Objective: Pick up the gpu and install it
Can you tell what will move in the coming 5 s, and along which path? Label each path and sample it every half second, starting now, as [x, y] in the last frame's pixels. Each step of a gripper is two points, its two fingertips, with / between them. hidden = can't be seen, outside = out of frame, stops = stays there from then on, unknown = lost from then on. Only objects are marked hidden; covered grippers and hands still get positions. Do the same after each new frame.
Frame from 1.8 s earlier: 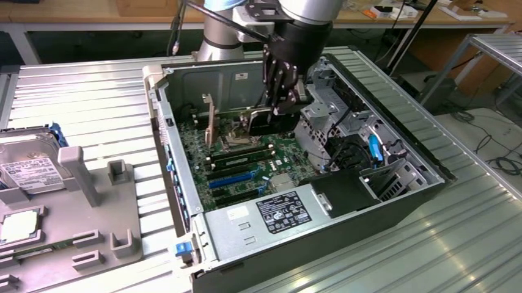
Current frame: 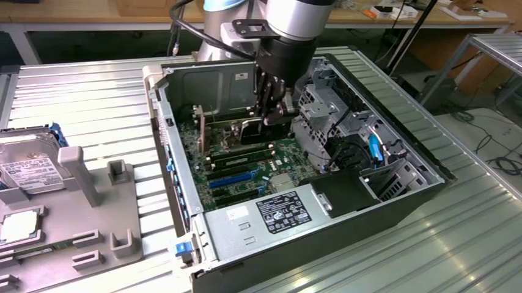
graphics card with metal bracket: [245, 133] [244, 135] [244, 137] [243, 139] [241, 142] [240, 145] [238, 147] [237, 150] [237, 151] [236, 155] [235, 158]
gripper: [260, 121]/[263, 128] [260, 124]/[263, 131] [259, 126]/[263, 134] [259, 127]/[263, 134] [256, 130]/[259, 137] [254, 134]/[257, 141] [253, 137]/[256, 144] [251, 140]/[255, 147] [251, 142]/[254, 149] [250, 145]/[253, 152] [249, 146]/[252, 154]

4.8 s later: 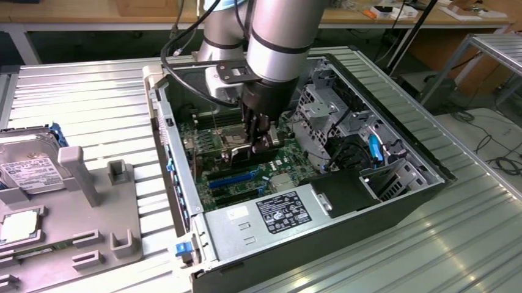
gripper: [249, 146]/[252, 154] [250, 147]/[253, 154] [248, 149]/[251, 156] [246, 150]/[249, 157] [245, 151]/[248, 158] [244, 151]/[247, 158] stops

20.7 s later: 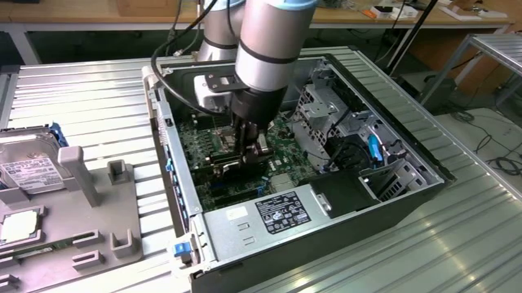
gripper: [239, 149]/[244, 162] [239, 146]/[245, 160] [241, 151]/[243, 156] [242, 153]/[242, 153] [242, 153]/[242, 153] [242, 153]/[242, 153] [242, 153]/[242, 153] [238, 159]/[238, 159] stops

